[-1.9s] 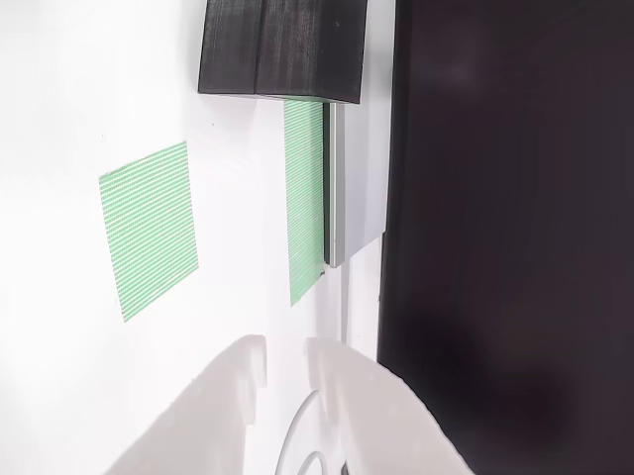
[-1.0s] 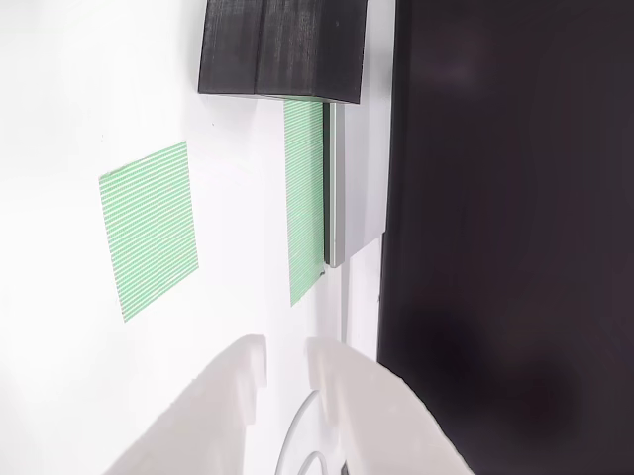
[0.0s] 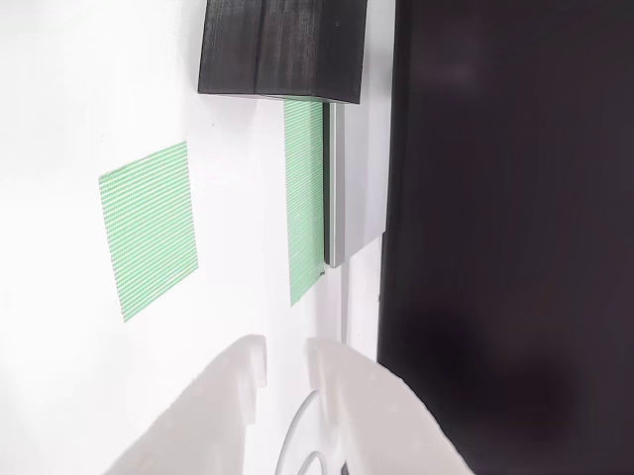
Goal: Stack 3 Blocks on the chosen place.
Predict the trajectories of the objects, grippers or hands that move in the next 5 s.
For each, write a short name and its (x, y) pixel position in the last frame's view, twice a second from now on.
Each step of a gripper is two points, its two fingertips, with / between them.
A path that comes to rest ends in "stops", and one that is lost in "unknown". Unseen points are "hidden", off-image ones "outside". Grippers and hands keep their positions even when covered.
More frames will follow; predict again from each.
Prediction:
black block with seam: (282, 44) (272, 40) (251, 26) hidden (334, 111) (362, 206) (374, 257) (380, 291) (386, 325) (387, 331) (387, 332)
white gripper: (260, 336)/(311, 338) (260, 336)/(311, 338) (260, 336)/(315, 338) (260, 336)/(367, 332) (260, 336)/(481, 330) (260, 335)/(547, 334) (260, 335)/(550, 334) (260, 335)/(541, 333) (260, 335)/(532, 332) stops

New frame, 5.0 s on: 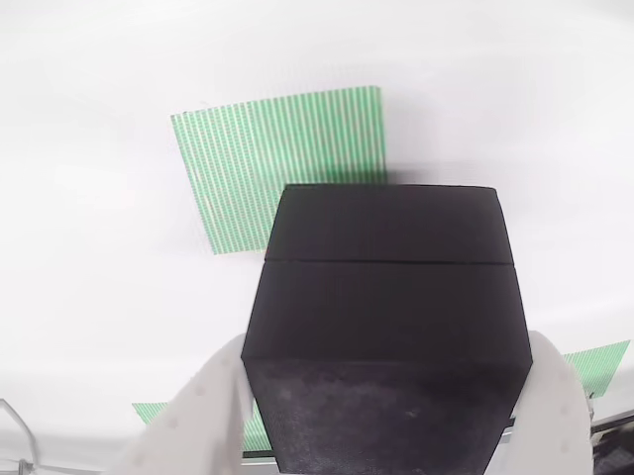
black block with seam: (387, 332) (387, 334) (387, 336) (392, 351) (351, 369) (101, 316) (18, 407) (53, 447) (71, 464) (69, 471) (63, 471)
scuffed black block: hidden hidden hidden hidden hidden (455, 104) (345, 190) (364, 220) (407, 258) (430, 296) (399, 315)
white gripper: (260, 335)/(529, 332) (260, 335)/(529, 332) (260, 335)/(529, 332) (260, 335)/(540, 333) (260, 335)/(567, 337) (260, 335)/(567, 337) (260, 335)/(567, 336) (260, 335)/(567, 336) (260, 335)/(567, 336) (260, 335)/(567, 336) (260, 335)/(540, 332)

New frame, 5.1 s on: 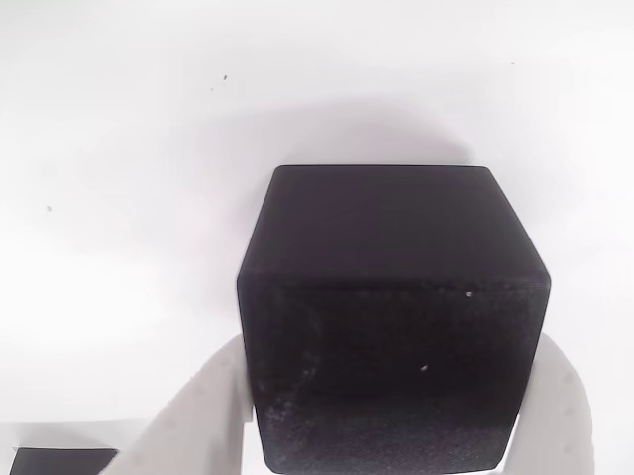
black block with seam: (61, 471) (138, 357) (272, 233) (355, 172) (378, 159) (397, 142) (412, 120) (513, 43) hidden hidden hidden
scuffed black block: (390, 318) (390, 317) (390, 317) (391, 318) (392, 318) (405, 292) (435, 229) (555, 118) hidden hidden hidden
smooth black block: hidden hidden hidden hidden hidden hidden hidden (4, 69) (216, 204) (386, 237) (415, 257)
white gripper: (260, 335)/(533, 332) (260, 335)/(533, 332) (260, 335)/(533, 332) (260, 335)/(533, 332) (260, 335)/(534, 332) (260, 335)/(544, 333) (260, 335)/(567, 338) stops

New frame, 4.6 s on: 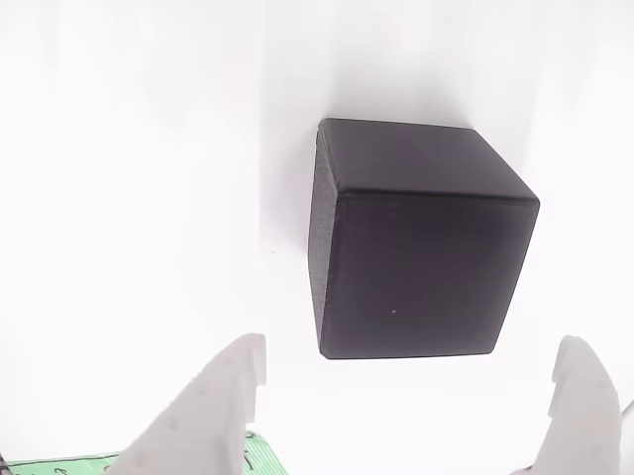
scuffed black block: hidden hidden hidden hidden hidden hidden hidden hidden (426, 21) (407, 33) (435, 77)
smooth black block: (415, 237) (415, 262) (407, 296) (387, 339) stops
white gripper: (260, 335)/(568, 336) (260, 335)/(568, 336) (260, 335)/(555, 335) (260, 335)/(523, 332) stops

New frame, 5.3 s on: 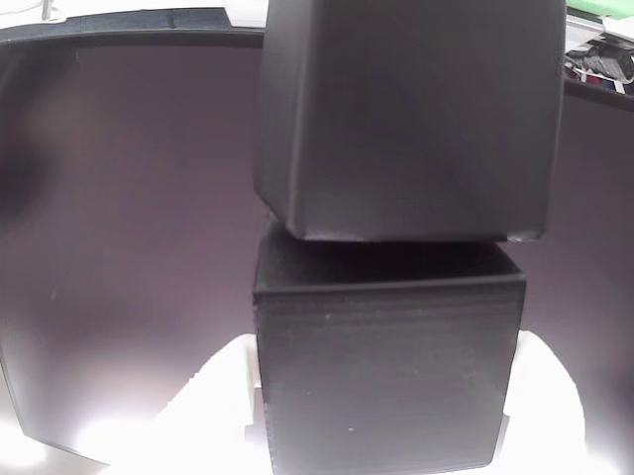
black block with seam: hidden hidden hidden hidden hidden hidden (43, 111) (137, 181) (152, 188) (167, 172) (172, 176)
scuffed black block: (411, 104) (427, 98) (441, 78) (419, 37) (349, 2) (189, 76) (97, 149) (245, 211) (266, 214) (283, 195) (287, 199)
smooth black block: (386, 336) (400, 327) (412, 301) (402, 245) (366, 178) (281, 185) (258, 197) (445, 224) (473, 215) (485, 198) (490, 203)
white gripper: (260, 335)/(521, 332) (260, 335)/(532, 333) (260, 335)/(544, 334) (260, 335)/(551, 335) (260, 335)/(546, 334) (260, 335)/(414, 336) (260, 336)/(309, 338) (260, 336)/(309, 338) (260, 336)/(311, 338) stops

